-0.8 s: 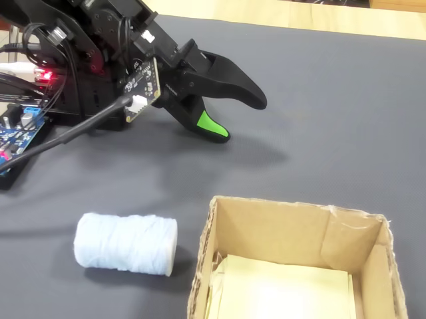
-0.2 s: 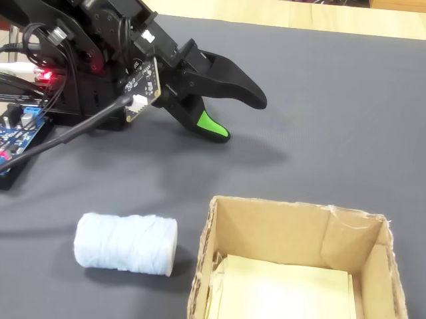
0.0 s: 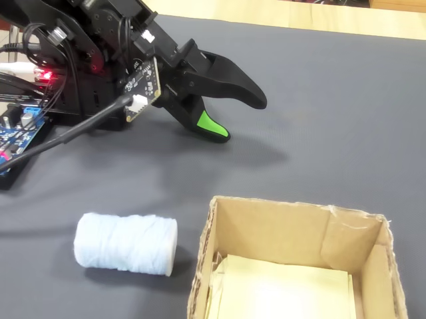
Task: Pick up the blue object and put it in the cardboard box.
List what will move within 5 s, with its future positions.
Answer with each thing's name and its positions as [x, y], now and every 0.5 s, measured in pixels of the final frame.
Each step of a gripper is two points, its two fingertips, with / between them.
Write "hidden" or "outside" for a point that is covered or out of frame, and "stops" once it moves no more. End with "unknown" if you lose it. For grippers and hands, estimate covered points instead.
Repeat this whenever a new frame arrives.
light blue thread spool: [126, 244] [126, 244] [126, 244] [126, 244] [126, 244] [126, 244] [126, 236] [128, 231] [138, 213] [207, 256] [262, 290]
gripper: [253, 119]/[225, 135] [254, 120]/[228, 135] [258, 123]/[236, 138] [239, 146]/[224, 154] [190, 163]/[187, 157] [145, 218]/[153, 195] [136, 259]/[147, 225] [142, 251]/[148, 230] [156, 232]/[159, 227] [334, 167]/[312, 184] [358, 163]/[320, 180]

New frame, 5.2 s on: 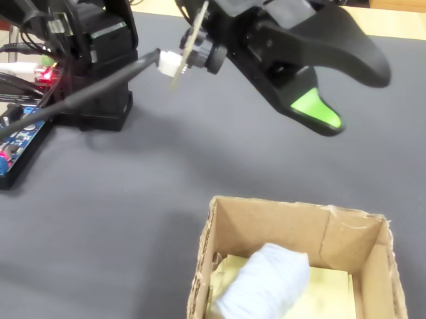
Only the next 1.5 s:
gripper: [393, 94]/[349, 126] [319, 77]/[287, 100] [262, 113]/[233, 128] [255, 113]/[227, 132]

